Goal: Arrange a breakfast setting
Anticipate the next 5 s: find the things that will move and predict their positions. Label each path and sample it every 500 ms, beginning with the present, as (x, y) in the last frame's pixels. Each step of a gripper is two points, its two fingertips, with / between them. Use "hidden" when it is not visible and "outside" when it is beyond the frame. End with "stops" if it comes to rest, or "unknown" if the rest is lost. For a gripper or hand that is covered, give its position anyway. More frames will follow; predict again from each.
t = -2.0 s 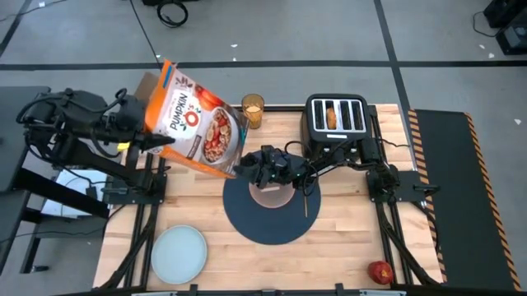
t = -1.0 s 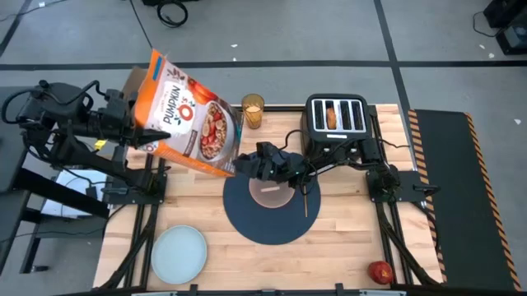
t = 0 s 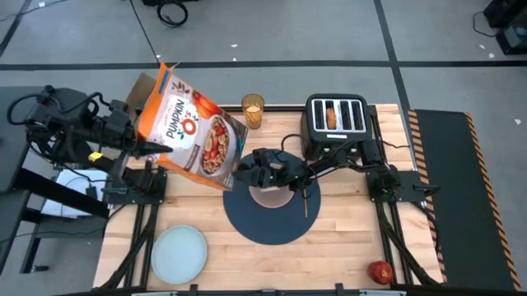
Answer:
orange Pumpkin O's cereal box: (191, 128) (193, 127) (195, 132) (194, 130) (193, 126) (194, 129) (215, 124) (247, 116) (280, 119) (301, 139) (310, 151)
robot's left gripper: (176, 150)/(176, 150) (176, 152)/(176, 152) (170, 163)/(170, 163) (172, 163)/(172, 164) (169, 150)/(162, 163) (162, 137)/(156, 156) (154, 134)/(147, 152) (154, 131)/(147, 150) (197, 145)/(198, 162) (232, 157)/(236, 172) (244, 168)/(247, 182)
robot's right gripper: (232, 169)/(222, 166) (232, 161)/(220, 159) (234, 164)/(218, 155) (233, 161)/(220, 152) (232, 160)/(220, 151) (232, 165)/(223, 154) (245, 164)/(238, 150) (277, 155)/(272, 140) (308, 160)/(302, 141) (326, 178)/(319, 160) (334, 181)/(328, 164)

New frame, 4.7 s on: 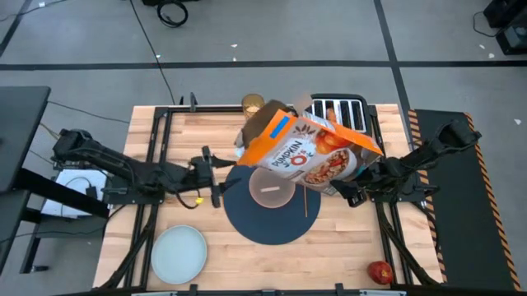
orange Pumpkin O's cereal box: (308, 149) (311, 153) (318, 150) (321, 145) (325, 140) (322, 139) (314, 139) (299, 138) (294, 137) (289, 138) (284, 132)
robot's left gripper: (239, 163)/(242, 178) (246, 168)/(250, 183) (251, 180)/(255, 194) (250, 184)/(255, 194) (245, 173)/(253, 180) (270, 172)/(276, 187) (285, 166)/(287, 187) (296, 156)/(296, 178) (298, 153)/(297, 175) (299, 156)/(298, 182) (301, 153)/(300, 179)
robot's right gripper: (330, 180)/(324, 162) (332, 183)/(327, 166) (338, 180)/(333, 162) (343, 172)/(339, 154) (341, 172)/(337, 153) (343, 176)/(337, 157) (332, 174)/(327, 154) (317, 174)/(313, 154) (309, 174)/(307, 152) (305, 172)/(304, 150) (299, 167)/(299, 145)

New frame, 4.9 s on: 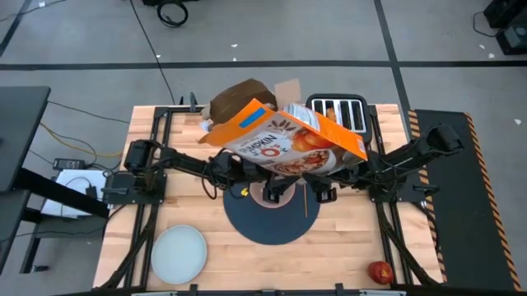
orange Pumpkin O's cereal box: (284, 132) (283, 132) (287, 141) (288, 141) (273, 153) (251, 168) (233, 177) (225, 176) (226, 175) (226, 170) (233, 175)
robot's left gripper: (300, 154)/(299, 180) (301, 156)/(300, 177) (300, 156)/(299, 178) (292, 154)/(291, 176) (248, 156)/(247, 176) (210, 181)/(208, 198) (197, 176)/(196, 193) (197, 173)/(196, 189) (198, 172)/(197, 188) (193, 168)/(192, 185) (202, 168)/(200, 185)
robot's right gripper: (301, 168)/(300, 146) (299, 168)/(299, 145) (298, 180)/(298, 152) (289, 191)/(291, 165) (299, 227)/(297, 202) (302, 211)/(308, 187) (299, 205)/(306, 183) (287, 197)/(293, 177) (266, 193)/(270, 177) (262, 181)/(263, 177) (269, 190)/(271, 179)

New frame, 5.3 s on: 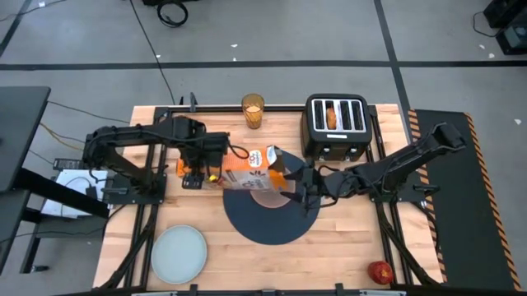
robot's right gripper: (279, 192)/(282, 177) (281, 192)/(284, 178) (263, 159)/(268, 147) (257, 160)/(260, 148) (253, 149)/(258, 138) (251, 154)/(255, 143) (251, 153)/(254, 142) (251, 153)/(254, 142) (246, 155)/(250, 143) stops

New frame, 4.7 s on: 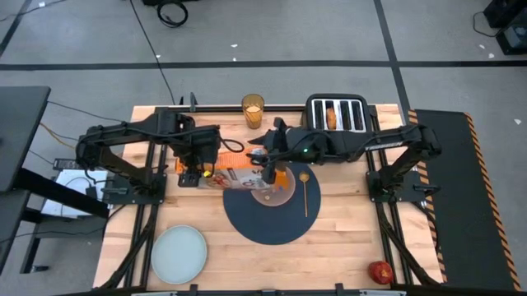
robot's right gripper: (245, 155)/(248, 143) (245, 158)/(248, 147) (247, 162)/(250, 151) (247, 164)/(249, 153) (245, 161)/(248, 150) (243, 152)/(246, 140) (243, 155)/(246, 143) (246, 165)/(248, 154) (248, 168)/(250, 157) (249, 165)/(252, 154) (254, 161)/(257, 150)

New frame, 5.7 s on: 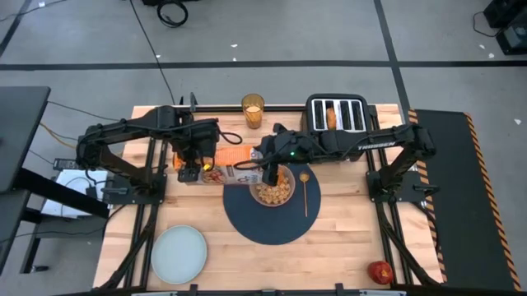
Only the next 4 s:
orange Pumpkin O's cereal box: (227, 164) (227, 166) (227, 167) (228, 166) (228, 167) (228, 167) (228, 168) (227, 172) (225, 175)
robot's right gripper: (252, 161)/(254, 150) (250, 161)/(253, 150) (249, 160)/(252, 150) (251, 165)/(253, 154) (254, 163)/(257, 153) (260, 161)/(263, 150) (270, 166)/(273, 156) (276, 180)/(278, 169) (262, 176)/(263, 165)

